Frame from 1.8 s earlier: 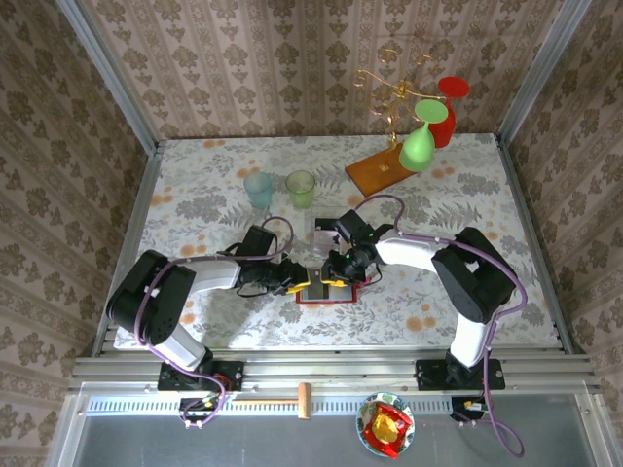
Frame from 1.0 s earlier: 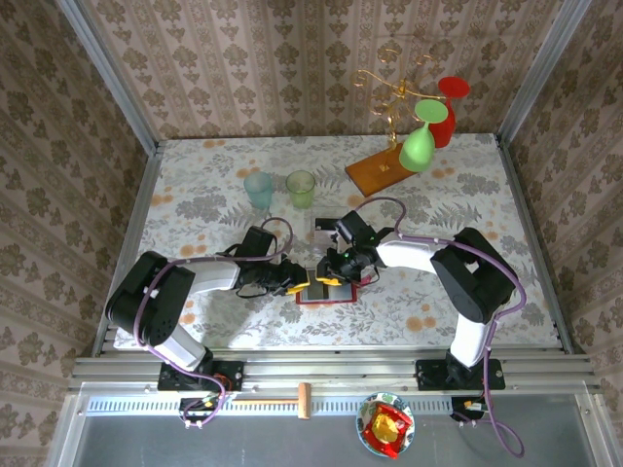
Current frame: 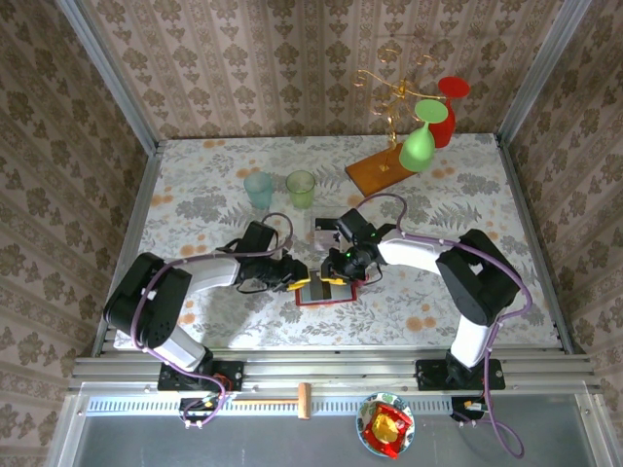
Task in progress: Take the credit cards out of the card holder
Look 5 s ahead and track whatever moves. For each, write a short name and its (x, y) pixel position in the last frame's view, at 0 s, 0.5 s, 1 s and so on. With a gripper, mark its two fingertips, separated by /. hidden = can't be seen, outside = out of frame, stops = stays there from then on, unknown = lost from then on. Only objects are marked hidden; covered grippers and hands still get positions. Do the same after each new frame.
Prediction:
robot's right gripper: (323, 278)/(331, 280) (325, 275)/(332, 277) (324, 278)/(331, 281) (324, 279)/(330, 282) (326, 280)/(330, 282) (322, 281)/(327, 284) (326, 280)/(333, 283) (325, 285)/(331, 287) (324, 285)/(329, 287) (328, 284)/(331, 285) (337, 282)/(339, 282)

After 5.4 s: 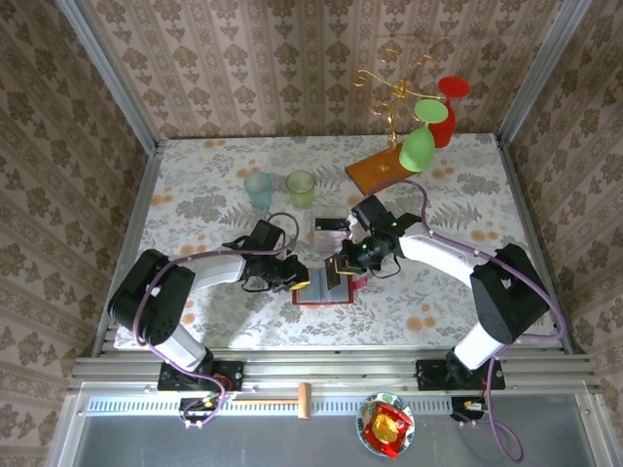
black credit card: (333, 271) (338, 253) (336, 236) (331, 222) stops
robot's left gripper: (306, 282)/(309, 281) (299, 268)/(302, 265) (291, 267)/(294, 264) (284, 264)/(288, 262) (281, 266)/(285, 263) (279, 269)/(283, 266) (279, 269)/(283, 266) (284, 273)/(288, 270) stops
robot's right gripper: (338, 270)/(339, 270) (342, 250)/(343, 249) (342, 236)/(342, 235) (335, 217)/(335, 216) (337, 211)/(337, 210) (336, 222)/(336, 218) (337, 217)/(338, 210) (329, 212)/(335, 207) (325, 206)/(331, 200) (328, 209)/(335, 202) (328, 212)/(335, 204)

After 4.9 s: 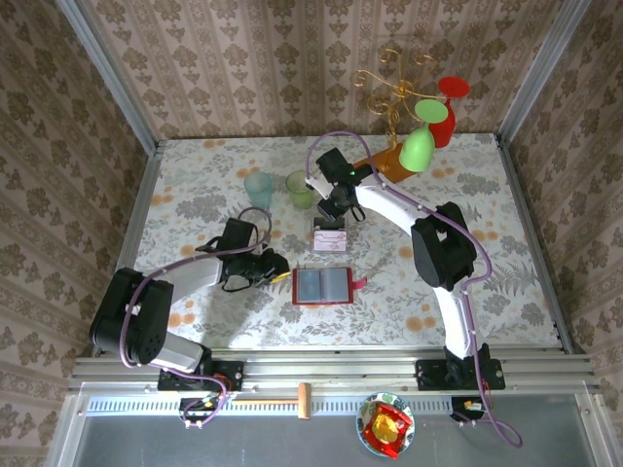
robot's left gripper: (286, 274)/(290, 271) (290, 274)/(293, 271) (298, 279)/(299, 278) (294, 288)/(295, 287) (295, 288)/(295, 288) (295, 288)/(295, 288) (295, 289)/(295, 288) (294, 289)/(295, 289) (293, 289)/(293, 289) (299, 278)/(304, 275) (302, 282)/(309, 279)
robot's right gripper: (328, 212)/(336, 204) (330, 216)/(338, 209) (326, 235)/(330, 234) (313, 278)/(320, 279) (308, 280)/(317, 282) (307, 282)/(316, 284) (310, 284)/(319, 286) (314, 283)/(322, 286) stops

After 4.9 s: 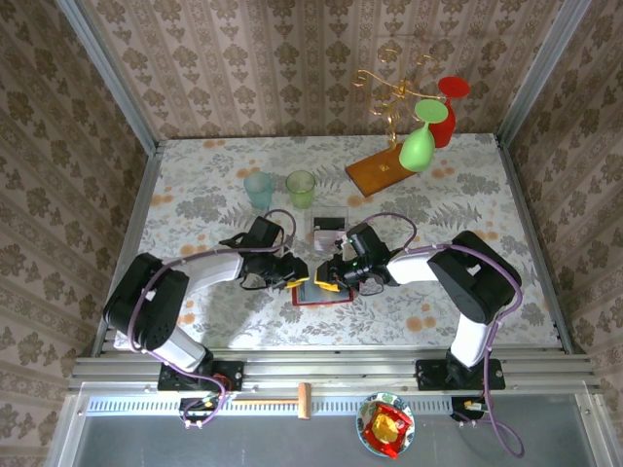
robot's left gripper: (301, 281)/(308, 277) (307, 281)/(312, 278) (315, 270)/(321, 267) (330, 272)/(340, 268) (335, 274)/(345, 268) (320, 275)/(328, 270) (304, 284)/(310, 280) (299, 287)/(306, 283) stops
robot's right gripper: (315, 280)/(321, 283) (315, 280)/(321, 284) (325, 273)/(332, 276) (347, 267)/(355, 271) (350, 269)/(358, 273) (333, 272)/(340, 276) (316, 274)/(323, 277) (313, 280)/(320, 283) (312, 281)/(319, 284) (313, 283)/(320, 286) (317, 282)/(324, 284)

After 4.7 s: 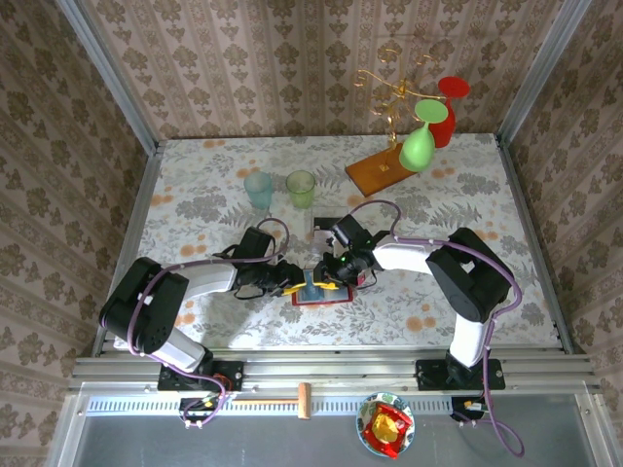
blue credit card: (311, 286) (314, 285) (316, 285) (316, 284) (316, 285) (316, 285) (316, 285) (318, 284) (326, 283) stops
robot's right gripper: (315, 282)/(322, 285) (318, 283)/(325, 285) (318, 281)/(325, 283) (321, 278)/(329, 280) (321, 278)/(328, 280) (321, 280)/(328, 283) (320, 281)/(325, 283) (322, 280)/(324, 281) (333, 278)/(334, 279) stops

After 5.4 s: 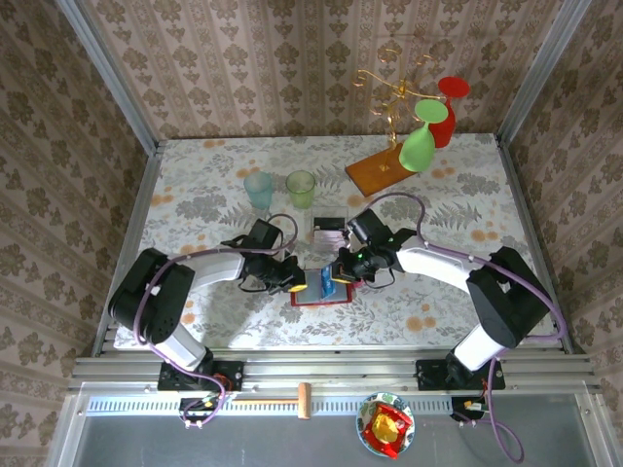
blue credit card: (329, 280) (332, 269) (333, 252) (328, 237) (326, 221) (327, 217) (328, 215) stops
robot's left gripper: (306, 285)/(306, 285) (299, 267)/(299, 267) (284, 266)/(284, 265) (278, 267)/(279, 266) (275, 269)/(276, 268) (274, 271)/(275, 270) (272, 272)/(273, 271) (272, 274)/(273, 273) (272, 272)/(273, 271) (272, 272)/(273, 271) (274, 267)/(275, 266)
robot's right gripper: (333, 277)/(334, 277) (336, 266)/(337, 266) (336, 250)/(336, 249) (332, 233)/(332, 232) (327, 215)/(327, 214) (329, 212)/(329, 211) (333, 203)/(333, 203) (334, 206)/(334, 205) (331, 198)/(332, 193) (333, 201)/(335, 194) (338, 203)/(344, 192)

